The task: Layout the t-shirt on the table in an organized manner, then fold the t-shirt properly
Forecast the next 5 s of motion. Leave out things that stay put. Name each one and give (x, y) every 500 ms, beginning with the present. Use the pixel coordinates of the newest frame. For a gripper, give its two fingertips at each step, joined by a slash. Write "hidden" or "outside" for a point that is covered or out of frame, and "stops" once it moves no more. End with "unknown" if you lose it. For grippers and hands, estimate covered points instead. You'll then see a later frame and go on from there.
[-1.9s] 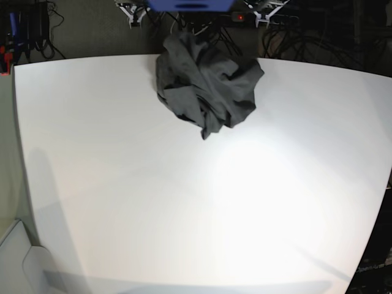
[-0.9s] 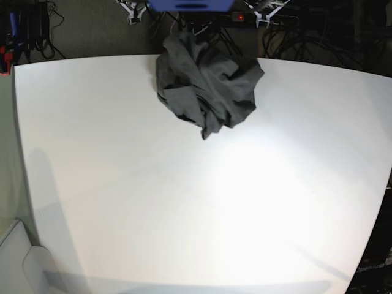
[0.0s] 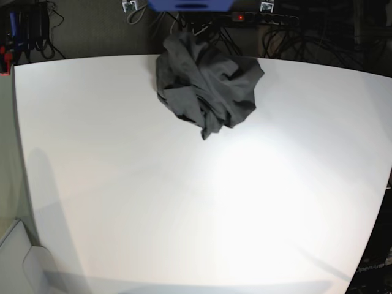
dark grey t-shirt: (207, 85) (207, 85) (207, 85) (207, 85) (207, 85) (207, 85) (207, 85) (207, 85) (207, 85) (207, 86) (194, 105)
robot's left gripper: outside outside (284, 7)/(284, 7) (290, 24)/(289, 24) (291, 34)/(291, 34) (292, 37)/(292, 37) (299, 38)/(281, 36) (300, 42)/(281, 40) (300, 42)/(282, 40) (300, 42)/(282, 40) (300, 44)/(284, 42)
robot's right gripper: outside (128, 3)/(127, 4) (117, 29)/(115, 30) (113, 54)/(112, 54) (138, 78)/(137, 79) (198, 77)/(185, 86) (185, 89)/(169, 100) (182, 86)/(166, 96) (180, 90)/(165, 99) (170, 95)/(170, 96) (150, 169)/(149, 170)

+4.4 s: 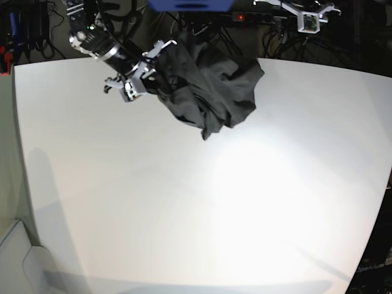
dark grey t-shirt: (207, 85) (205, 91) (153, 162) (129, 187) (106, 212) (88, 233) (92, 236) (106, 236) (144, 226) (164, 215) (163, 208)
robot's left gripper: (300, 42)/(282, 40) (300, 44)/(284, 42) (305, 41)/(288, 39) (317, 45)/(301, 43) (317, 46)/(301, 44) (322, 47)/(306, 46) stops
robot's right gripper: (171, 94)/(171, 95) (164, 144)/(163, 144) (114, 246)/(113, 246) outside outside outside outside outside outside (254, 281)/(253, 281) outside

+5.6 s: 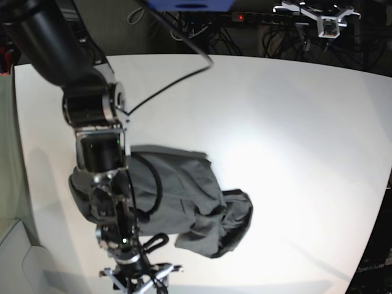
dark grey t-shirt: (162, 200) (162, 200) (162, 200) (160, 201) (157, 204) (153, 207) (147, 217) stops
robot's left gripper: (321, 49)/(305, 48) (311, 58)/(294, 57) (310, 58)/(294, 57) (311, 60)/(295, 59) (311, 60)/(295, 59) (309, 58)/(293, 57) (309, 54)/(293, 54) stops
robot's right gripper: outside (201, 201)/(181, 207) (219, 162)/(201, 169) (219, 164)/(202, 171) (194, 182)/(193, 182) (149, 266)/(148, 267) outside outside/(129, 293) (144, 272)/(122, 267) (153, 214)/(131, 215) (148, 211)/(126, 212)

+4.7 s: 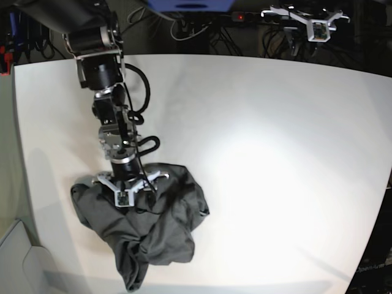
dark grey t-shirt: (144, 217) (144, 217) (144, 216) (132, 210) (119, 206) (116, 208) (115, 209) (119, 208) stops
robot's left gripper: (309, 53)/(293, 52) (309, 53)/(293, 53) (309, 54)/(293, 53) (309, 56)/(293, 55) (308, 60)/(292, 60) (309, 54)/(293, 53) (319, 53)/(303, 52) (317, 59)/(301, 59) (234, 109)/(217, 106) (208, 170)/(192, 165) (178, 176)/(150, 161)
robot's right gripper: (151, 210)/(128, 211) (148, 212)/(126, 213) (144, 217)/(128, 218) (116, 238)/(115, 238) (107, 260)/(105, 260) (57, 282)/(56, 281) (56, 275)/(42, 267) (79, 215)/(63, 211) (75, 197)/(57, 194) (71, 183)/(49, 181) (51, 180)/(30, 176)

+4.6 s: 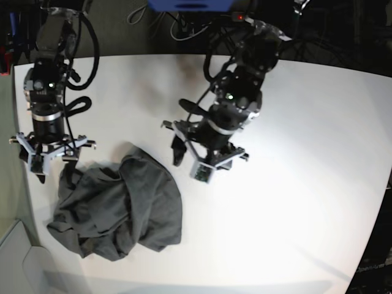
dark grey t-shirt: (119, 208) (120, 207) (120, 207) (120, 207) (138, 198) (156, 189) (174, 180) (236, 162) stops
robot's left gripper: (197, 171)/(177, 162) (172, 175)/(145, 158) (149, 173)/(126, 153) (156, 179)/(135, 158) (145, 168)/(132, 152) (167, 162)/(166, 160) (275, 175)/(273, 174) (336, 153)/(333, 153) (346, 135)/(321, 129) (369, 130)/(338, 124) (376, 114)/(346, 113)
robot's right gripper: (68, 183)/(47, 181) (45, 179)/(24, 174) (40, 177)/(20, 172) (40, 180)/(20, 174) (40, 179)/(20, 174) (42, 174)/(21, 168) (51, 167)/(30, 161) (96, 152)/(74, 152) (159, 135)/(134, 144) (146, 161)/(123, 171) (194, 170)/(172, 183)

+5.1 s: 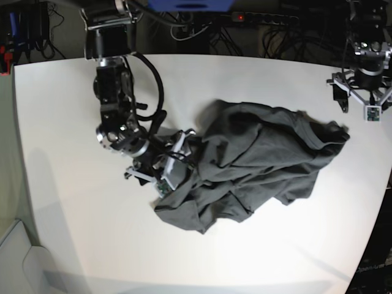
dark grey t-shirt: (238, 162) (238, 162) (238, 162) (238, 162) (238, 162) (238, 162) (236, 163) (226, 170) (209, 176) stops
robot's right gripper: (194, 166)/(174, 179) (203, 175)/(183, 186) (198, 185)/(186, 191) (175, 201)/(155, 207) (183, 193)/(162, 198) (199, 176)/(189, 181) (183, 224)/(180, 226) (155, 263)/(152, 265) (127, 256)/(114, 258) (140, 216)/(116, 224) (197, 191)/(175, 205)

